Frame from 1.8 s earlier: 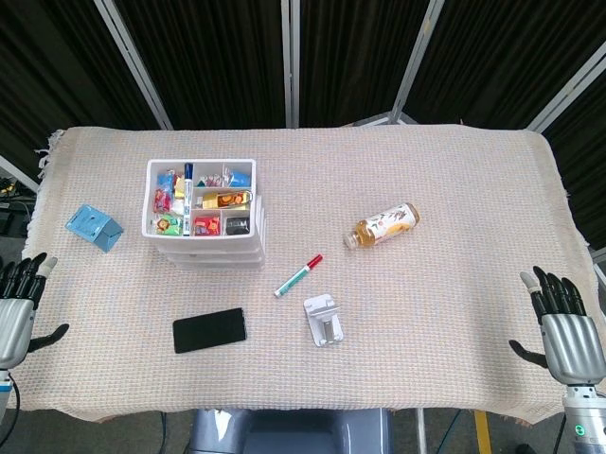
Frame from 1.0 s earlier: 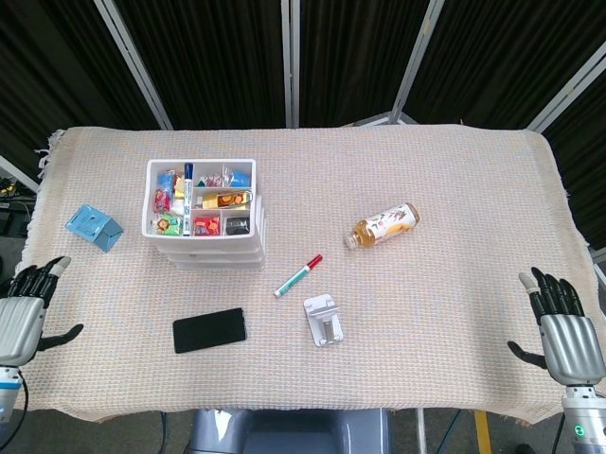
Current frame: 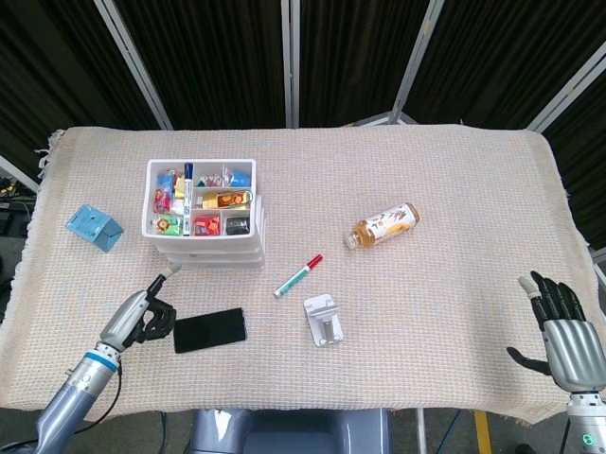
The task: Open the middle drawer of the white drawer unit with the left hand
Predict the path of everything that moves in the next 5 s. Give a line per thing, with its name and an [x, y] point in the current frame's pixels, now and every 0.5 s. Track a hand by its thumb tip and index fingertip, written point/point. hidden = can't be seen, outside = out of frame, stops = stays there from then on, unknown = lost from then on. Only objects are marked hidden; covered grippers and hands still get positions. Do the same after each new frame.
clear plastic drawer: [205, 223] [205, 223] [205, 223] [206, 223] [209, 225] [211, 236] [209, 249] [208, 255] stops
left robot hand: [172, 312]/[179, 265] [187, 297]/[192, 253] [201, 294]/[206, 251] [213, 292]/[217, 250] [220, 293]/[224, 253] [220, 302]/[228, 264] [210, 316]/[224, 282] [191, 331]/[210, 294] [169, 324]/[184, 279] [153, 301]/[162, 259] [156, 299]/[169, 272]
right robot hand: [508, 349]/[520, 279] [508, 349]/[520, 279] [508, 350]/[520, 280] [507, 350]/[519, 280] [505, 351]/[516, 280] [504, 352]/[514, 281] [502, 353]/[512, 283] [501, 354]/[511, 284] [500, 355]/[508, 285] [498, 357]/[505, 287] [497, 358]/[503, 288]

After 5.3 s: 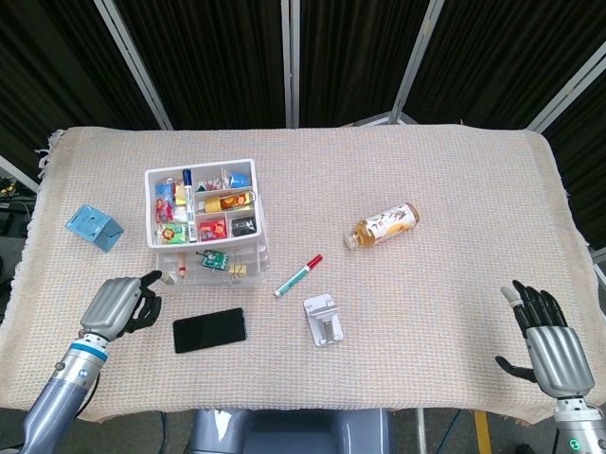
clear plastic drawer: [208, 256] [208, 271] [206, 271] [206, 273] stops
green and black circuit module: [215, 260] [215, 278] [211, 276] [214, 279] [217, 281] stops
yellow binder clip: [238, 268] [239, 288] [236, 290] [238, 291] stops
short wooden pencil: [182, 259] [180, 273] [179, 271] [179, 273] [181, 277] [181, 277] [181, 277] [181, 277] hidden hidden hidden
small white ball: [171, 279] [170, 295] [168, 291] [171, 295] [172, 294] [174, 300] [176, 302] [176, 302] hidden hidden hidden
left robot hand: [159, 300]/[172, 282] [160, 305]/[170, 298] [160, 309]/[174, 293] [165, 322]/[179, 300] [164, 318]/[177, 288] [161, 312]/[165, 261] [169, 295]/[179, 249] [181, 290]/[198, 251] [197, 295]/[218, 255] [203, 294]/[224, 255] [206, 290]/[229, 258]

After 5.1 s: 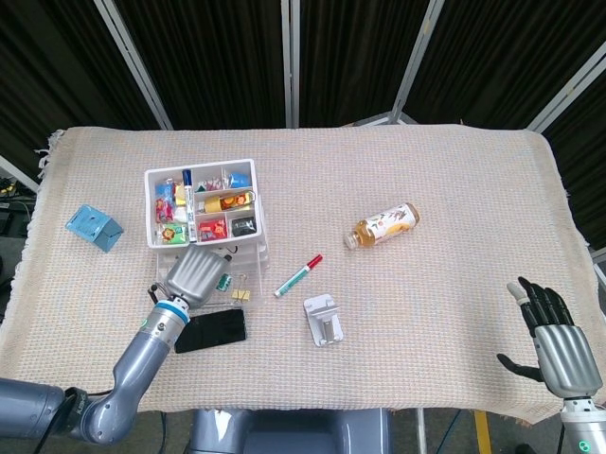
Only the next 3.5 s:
green and black circuit module: [219, 281] [220, 278] [200, 279] [142, 292] [121, 304] [129, 301] [139, 284] [141, 279]
left robot hand: [206, 288]/[230, 259] [210, 287]/[231, 257] [189, 288]/[207, 261] [132, 302]/[146, 275] [114, 314]/[125, 289] [119, 323]/[128, 291] [116, 332]/[119, 279] [109, 339]/[104, 274]

